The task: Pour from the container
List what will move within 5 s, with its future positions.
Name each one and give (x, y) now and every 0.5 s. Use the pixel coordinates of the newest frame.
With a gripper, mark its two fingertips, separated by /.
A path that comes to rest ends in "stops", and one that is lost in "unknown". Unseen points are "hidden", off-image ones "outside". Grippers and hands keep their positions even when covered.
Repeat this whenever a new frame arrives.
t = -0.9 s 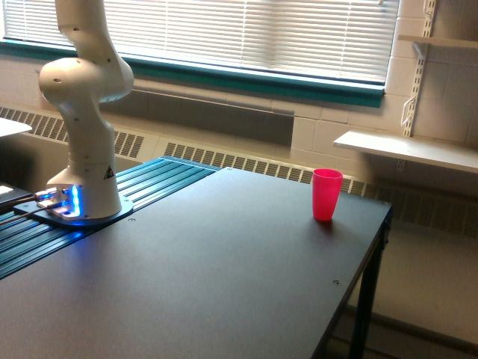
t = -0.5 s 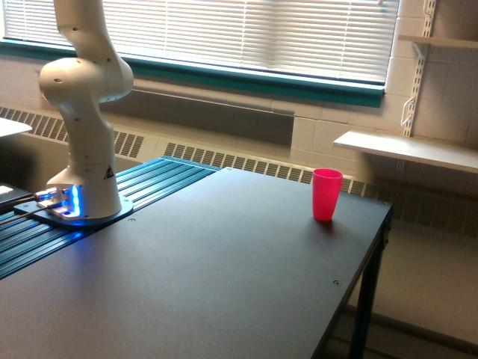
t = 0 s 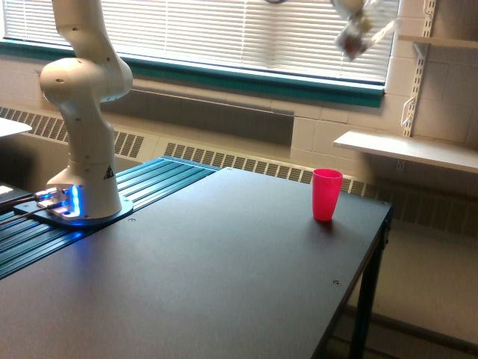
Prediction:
clear plastic cup: (363, 31) (349, 63) (334, 94) (320, 120) (308, 127) (300, 134) (300, 139) (300, 140) (300, 141) stops
small reddish pieces: (351, 46) (336, 74) (320, 102) (306, 126) (295, 132) (289, 137) (289, 142) (292, 144) (295, 147) (297, 148) hidden
gripper: (371, 23)/(370, 23) (337, 64)/(337, 64) (331, 85)/(330, 85) (326, 122)/(326, 121) (322, 121)/(322, 121) (299, 136)/(299, 136) (301, 140)/(302, 139) (295, 150)/(296, 150) (304, 144)/(305, 143) (300, 144)/(301, 144) (309, 140)/(311, 140)

